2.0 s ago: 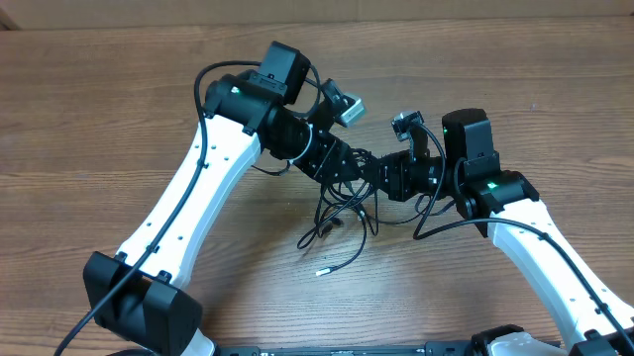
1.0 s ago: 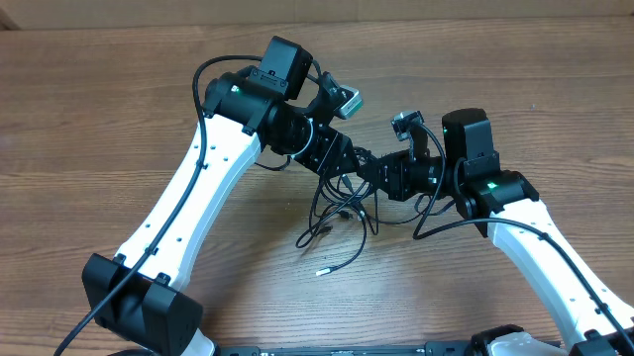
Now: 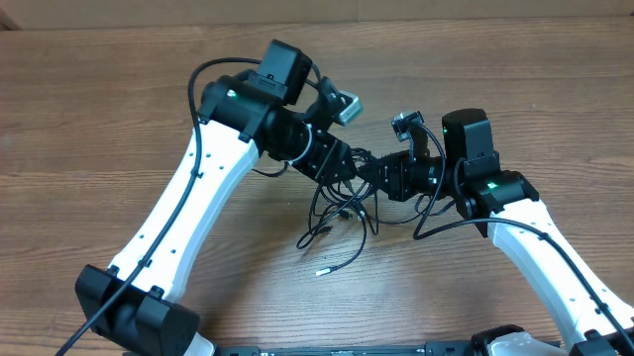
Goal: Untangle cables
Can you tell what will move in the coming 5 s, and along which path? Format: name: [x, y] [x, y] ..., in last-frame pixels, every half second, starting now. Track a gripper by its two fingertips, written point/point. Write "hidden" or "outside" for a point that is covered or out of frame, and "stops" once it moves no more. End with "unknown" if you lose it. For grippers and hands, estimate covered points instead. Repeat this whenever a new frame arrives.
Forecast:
black cable with black plugs: [333, 197] [334, 198] [334, 191] [325, 180] [309, 174] [306, 174] [309, 179] [319, 188] [342, 181] [340, 177] [332, 173]
black cable with silver plugs: [344, 207] [345, 208] [344, 206] [339, 204] [333, 202] [330, 202] [329, 203] [333, 208] [351, 206] [357, 194] [361, 180]
thin black USB cable: [361, 197] [361, 198] [361, 194] [357, 185] [347, 178] [336, 177] [335, 182] [339, 190] [360, 186] stops
robot's left gripper: [337, 164]/[355, 174] [347, 183]/[359, 191] [348, 168]/[348, 169] [329, 159]/[329, 159] [323, 158]/[323, 158] [304, 161]/[304, 161] [317, 168]/[317, 168] [331, 176]/[331, 176] [337, 178]/[337, 178] [324, 170]/[324, 170] [296, 157]/[296, 157]
robot's right gripper: [363, 171]/[363, 170] [363, 171]/[363, 171] [359, 175]/[370, 171] [380, 180]/[395, 180] [376, 177]/[397, 174] [356, 193]/[372, 179] [348, 201]/[362, 184] [346, 193]/[360, 177] [382, 181]/[384, 181] [433, 184]/[441, 187] [464, 186]/[480, 195]

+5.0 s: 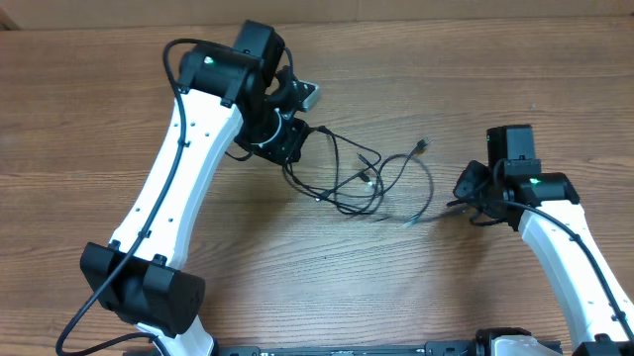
black cable with black plugs: [332, 173] [321, 144] [240, 79] [250, 129] [312, 156] [353, 151] [285, 137] [216, 162] [266, 178] [307, 78] [299, 101]
black cable with silver plugs: [361, 180] [351, 164] [256, 78] [262, 124] [327, 152] [372, 147] [322, 115] [233, 142] [289, 144] [319, 71] [320, 87]
thin black USB cable: [359, 182] [347, 161] [253, 85] [262, 132] [329, 156] [375, 150] [299, 140] [233, 156] [282, 153] [315, 88] [313, 108]
robot's left gripper: [296, 157]/[296, 157] [297, 117]/[297, 118] [216, 11]/[216, 11] [309, 98]/[310, 98] [363, 128]/[364, 129] [376, 142]/[376, 142] [250, 100]/[251, 100] [257, 90]/[258, 90] [311, 91]/[312, 91] outside [284, 77]/[299, 79]
robot's right gripper: [464, 186]/[480, 195] [434, 180]/[458, 187] [431, 180]/[455, 187] [401, 172]/[424, 171] [361, 141]/[382, 125] [403, 130]/[429, 137] [498, 158]/[528, 181] [467, 156]/[497, 176] [457, 163]/[487, 181] stops

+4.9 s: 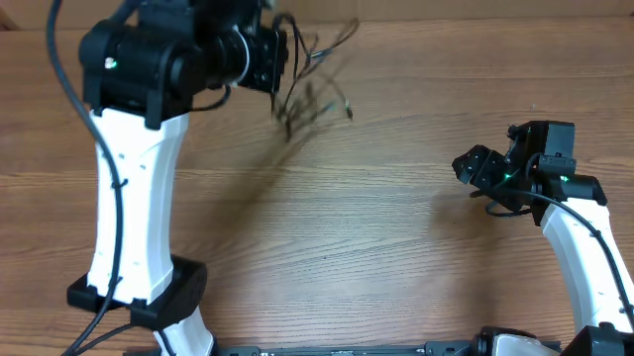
black cable with black plugs: [299, 79] [296, 188] stops
black cable with silver plugs: [315, 67] [342, 165] stops
thin black USB cable: [309, 87] [331, 192] [331, 192] [331, 192] [331, 192] [331, 193] [331, 194] [330, 195] [330, 196] [330, 197] [335, 191]
robot's left gripper: [283, 63]/[290, 64] [275, 87]/[295, 90] [262, 86]/[284, 89] [236, 147]/[256, 149] [242, 172]/[265, 172] [302, 198]/[330, 203] [312, 222]/[329, 228] [310, 232]/[323, 237] [318, 239]/[328, 244] [317, 242]/[325, 246] [321, 225]/[337, 233]
robot's right gripper: [457, 165]/[487, 183] [456, 165]/[487, 183] [450, 171]/[488, 193] stops

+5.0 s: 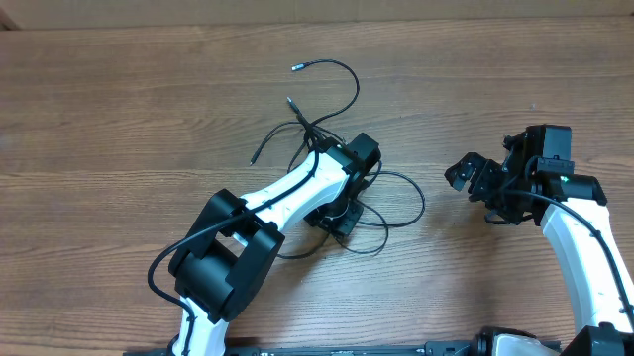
black cable with black plugs: [297, 189] [297, 189] [297, 189] [297, 189] [297, 189] [297, 189] [297, 189] [297, 189] [295, 188] [293, 184] [293, 168]
robot's left gripper: [321, 225]/[337, 233] [320, 224]/[337, 233] [325, 211]/[345, 222] [328, 207]/[349, 218] [333, 211]/[347, 218] [326, 196]/[345, 198] [330, 201]/[350, 206] [325, 201]/[343, 206] [321, 209]/[328, 212] [328, 193]/[328, 193] [323, 138]/[323, 138]

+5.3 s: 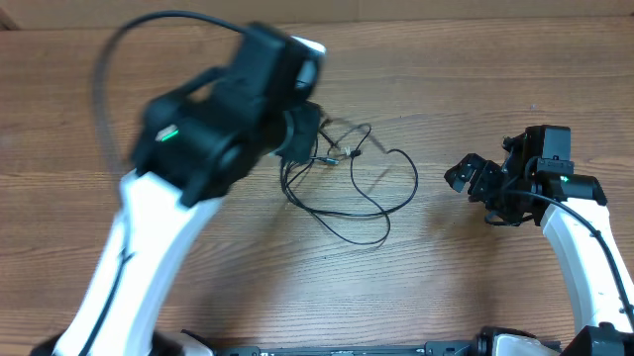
black cable with black plugs: [292, 158] [269, 208] [267, 216] [267, 216] [267, 216] [267, 216] [267, 216] [268, 215] [268, 209] [263, 187] [244, 151]
black cable with silver plugs: [342, 176] [333, 176] [333, 178] [333, 178] [333, 178] [333, 178] [333, 178] [333, 178] [333, 178] [331, 179] [315, 184]
thin black USB cable: [340, 190] [338, 188] [338, 189] [338, 189] [338, 189] [338, 189] [338, 189] [338, 189] [338, 189] [335, 189] [321, 191]
robot's left gripper: [291, 114]/[295, 115] [195, 74]/[203, 75] [230, 112]/[251, 113] [243, 138]/[273, 134] [238, 198]/[270, 190] [245, 231]/[276, 218] [247, 247]/[274, 236] [244, 244]/[269, 234] [256, 235]/[257, 234] [223, 186]/[223, 185] [175, 128]/[175, 128]

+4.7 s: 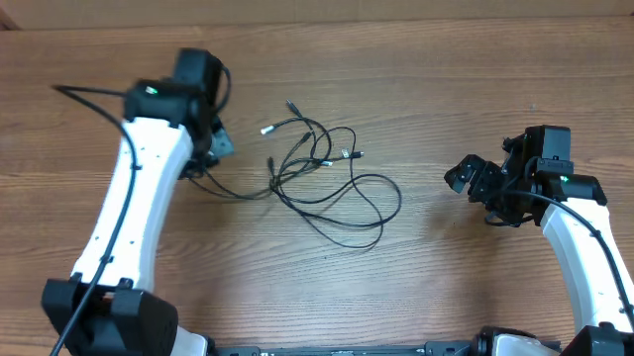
black cable with black plugs: [258, 172] [236, 136] [249, 102] [176, 100] [104, 99] [87, 151] [69, 203] [86, 204] [99, 205] stops
black cable with silver plugs: [329, 180] [306, 186] [295, 195] stops
thin black USB cable: [332, 190] [313, 192] [308, 194] stops
robot's left gripper: [199, 161]/[199, 161] [165, 99]/[166, 99] [223, 72]/[223, 72] [176, 68]/[176, 68] outside outside [10, 133]/[11, 133] [2, 152]/[34, 119] [39, 160]/[71, 132] [93, 226]/[118, 203] [158, 241]/[158, 241]

